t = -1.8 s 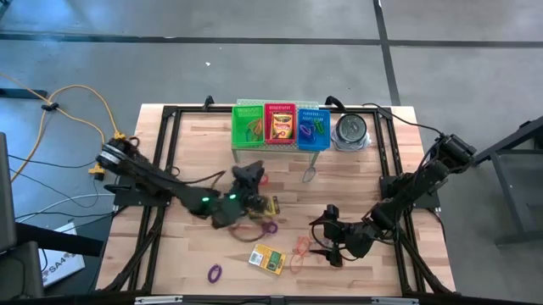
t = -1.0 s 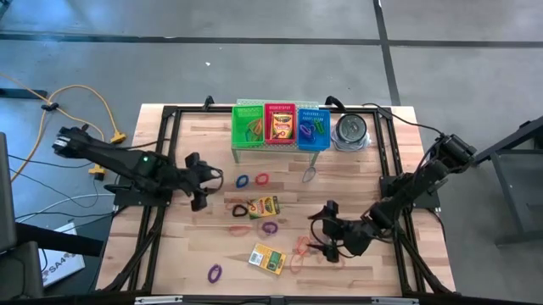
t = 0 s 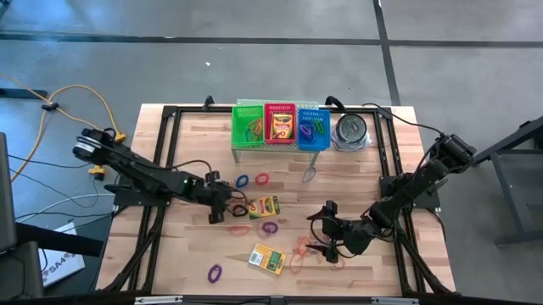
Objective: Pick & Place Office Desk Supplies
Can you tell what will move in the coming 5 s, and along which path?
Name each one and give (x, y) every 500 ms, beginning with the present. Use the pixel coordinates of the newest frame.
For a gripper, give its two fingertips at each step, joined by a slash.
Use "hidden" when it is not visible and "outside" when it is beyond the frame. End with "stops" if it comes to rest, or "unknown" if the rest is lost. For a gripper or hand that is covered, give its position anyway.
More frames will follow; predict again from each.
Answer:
tan rubber band: (234, 202) (234, 202) (234, 202) hidden hidden hidden hidden hidden hidden hidden (249, 128)
robot's left gripper: (229, 193)/(230, 204) (235, 188)/(238, 197) (234, 190)/(237, 200) (236, 193)/(237, 197) (243, 198)/(243, 199) (256, 179)/(256, 179) (250, 112)/(250, 112) (247, 113)/(247, 113) (246, 114)/(250, 117) (250, 113)/(255, 119) (222, 170)/(225, 177)

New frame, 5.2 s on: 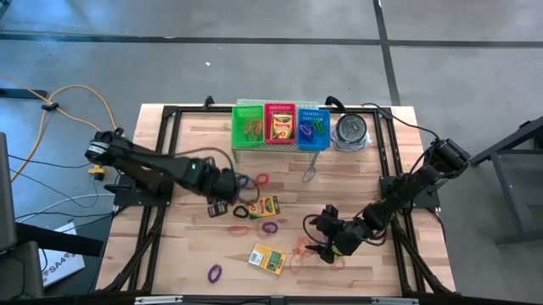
orange rubber band: (338, 263) (338, 263) (338, 263) (338, 263) (338, 263) (338, 263) hidden hidden hidden (314, 242) (310, 234)
robot's left gripper: (219, 182)/(221, 190) (219, 201)/(221, 208) (224, 202)/(226, 209) (225, 202)/(227, 210) (226, 203)/(228, 210) (226, 203)/(228, 210) (226, 203)/(228, 211) (226, 203)/(228, 211) (242, 207)/(244, 214) (280, 216)/(281, 224) (294, 230)/(293, 240)
robot's right gripper: (305, 247)/(309, 225) (321, 259)/(323, 239) (339, 265)/(347, 248) (340, 266)/(348, 248) (339, 260)/(348, 246) (341, 254)/(347, 246) (343, 249)/(345, 247) (341, 247)/(341, 247) (329, 243)/(329, 243) (311, 236)/(311, 236) (309, 228)/(309, 228)

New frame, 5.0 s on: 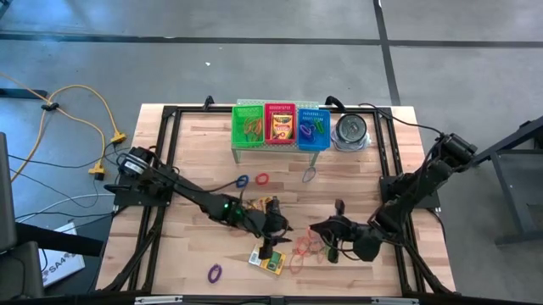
orange rubber band: (310, 234) (303, 221) (301, 220) (300, 219) (300, 219) (300, 222) (295, 226) (276, 209) (255, 163) hidden hidden
robot's left gripper: (294, 230)/(293, 240) (299, 226)/(298, 236) (301, 217)/(301, 228) (302, 217)/(302, 228) (302, 221)/(302, 226) (302, 224)/(302, 224) (298, 227)/(298, 227) (279, 207)/(280, 207) (253, 148)/(253, 148) (248, 117)/(248, 117) (252, 118)/(252, 118)
robot's right gripper: (309, 228)/(309, 228) (302, 214)/(302, 213) (299, 214)/(299, 213) (299, 212)/(299, 212) (298, 212)/(298, 212) (297, 220)/(298, 218) (301, 220)/(304, 209) (308, 231)/(310, 220) (306, 226)/(308, 215) stops

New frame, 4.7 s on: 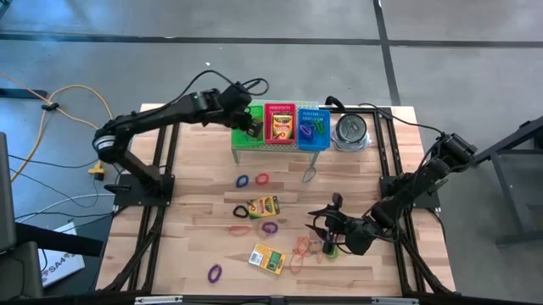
robot's left gripper: (251, 120)/(251, 120) (251, 119)/(254, 121) (252, 119)/(257, 124) (243, 118)/(248, 124) (248, 124)/(253, 131) (241, 132)/(246, 139) (241, 178)/(243, 187) (224, 195)/(223, 204) (231, 206)/(230, 214) (237, 209)/(237, 216) (238, 214)/(236, 222)

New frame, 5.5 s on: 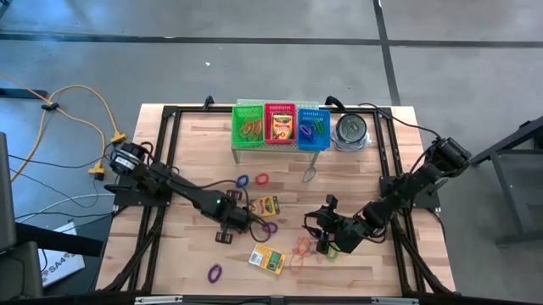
robot's left gripper: (234, 216)/(234, 218) (244, 216)/(244, 216) (275, 252)/(275, 253) (290, 245)/(290, 246) (291, 244)/(291, 244) (291, 244)/(291, 244) (291, 242)/(291, 243) (292, 238)/(291, 241) (295, 224)/(292, 239) (282, 219)/(280, 234) (276, 221)/(274, 236)
robot's right gripper: (302, 226)/(304, 216) (300, 225)/(302, 216) (300, 239)/(300, 229) (300, 247)/(300, 235) (296, 240)/(295, 229) (293, 239)/(292, 233) (293, 241)/(293, 240) (294, 241)/(294, 240) (295, 240)/(294, 239) (312, 222)/(312, 222) (318, 176)/(318, 176)

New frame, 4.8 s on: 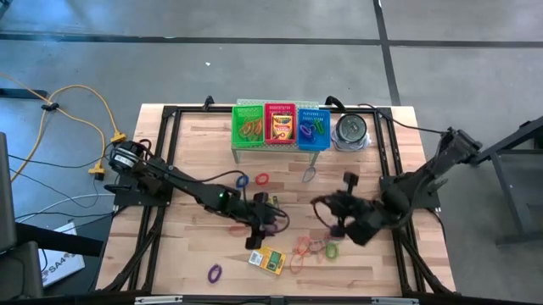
robot's right gripper: (319, 199)/(319, 199) (317, 141)/(317, 141) (316, 125)/(317, 125) (313, 129)/(317, 126) (311, 120)/(321, 112) (319, 154)/(327, 145) (329, 199)/(332, 187) (304, 196)/(306, 185) (302, 189)/(305, 178) stops

